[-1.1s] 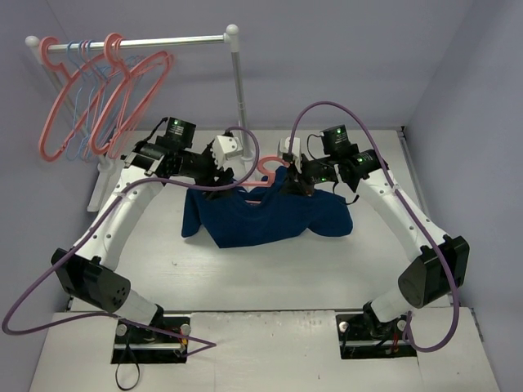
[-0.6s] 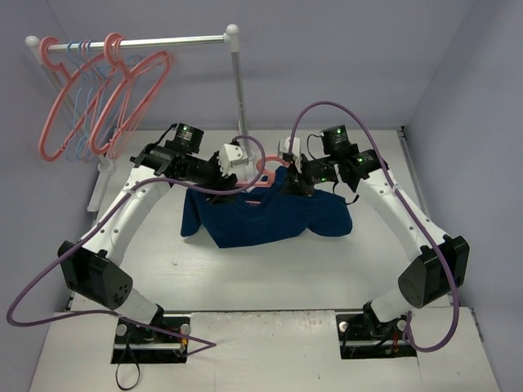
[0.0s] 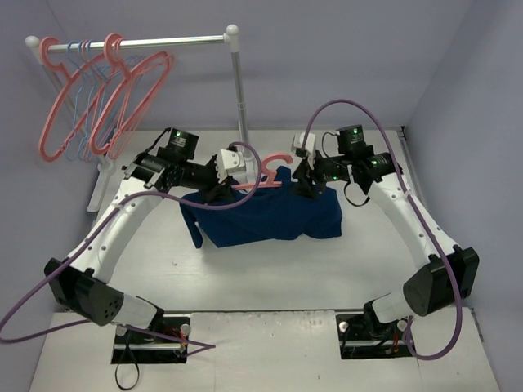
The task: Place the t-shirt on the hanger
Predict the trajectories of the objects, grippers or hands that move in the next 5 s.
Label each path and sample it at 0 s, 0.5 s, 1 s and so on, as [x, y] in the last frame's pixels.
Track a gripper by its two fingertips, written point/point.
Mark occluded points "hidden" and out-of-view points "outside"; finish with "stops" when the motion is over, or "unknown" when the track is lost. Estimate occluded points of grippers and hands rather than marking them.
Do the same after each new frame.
navy blue t-shirt: [261, 211] [250, 188] [238, 129] [209, 143] [169, 159] [170, 169] [186, 159] [188, 133] [190, 134] stops
pink plastic hanger: [263, 186] [255, 153] [232, 70] [200, 71] [155, 80] [167, 100] [182, 92] [172, 61] [173, 74] [173, 77] [172, 78]
robot's left gripper: [233, 195]/[233, 196] [224, 165]/[225, 166] [177, 86]/[178, 87] [170, 113]/[170, 114] [129, 122]/[130, 122] [155, 138]/[156, 139] [171, 115]/[172, 115] [171, 90]/[172, 90] [173, 107]/[174, 107] [162, 107]/[174, 108] [116, 117]/[145, 119]
robot's right gripper: [289, 190]/[291, 179] [317, 158]/[328, 140] [366, 96]/[400, 79] [352, 117]/[381, 102] [343, 124]/[371, 109] [339, 134]/[366, 120] [335, 143]/[361, 130] [338, 151]/[365, 137] [334, 154]/[360, 140] [329, 155]/[354, 141] [338, 144]/[372, 130]

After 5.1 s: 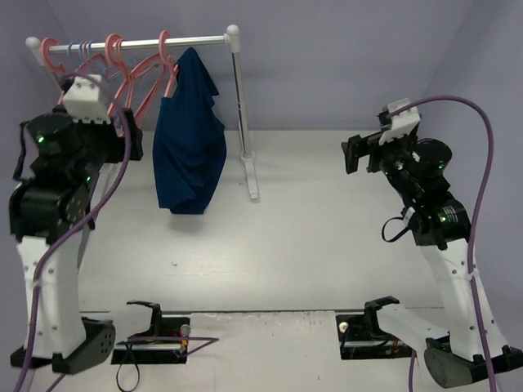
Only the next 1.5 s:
robot's left gripper: [109, 128]/[140, 130] [103, 210]/[134, 210] [96, 232]/[127, 229] [93, 227]/[124, 223]
robot's right gripper: [344, 141]/[380, 129] [360, 161]/[398, 155] [356, 163]/[393, 159] [356, 163]/[393, 159]

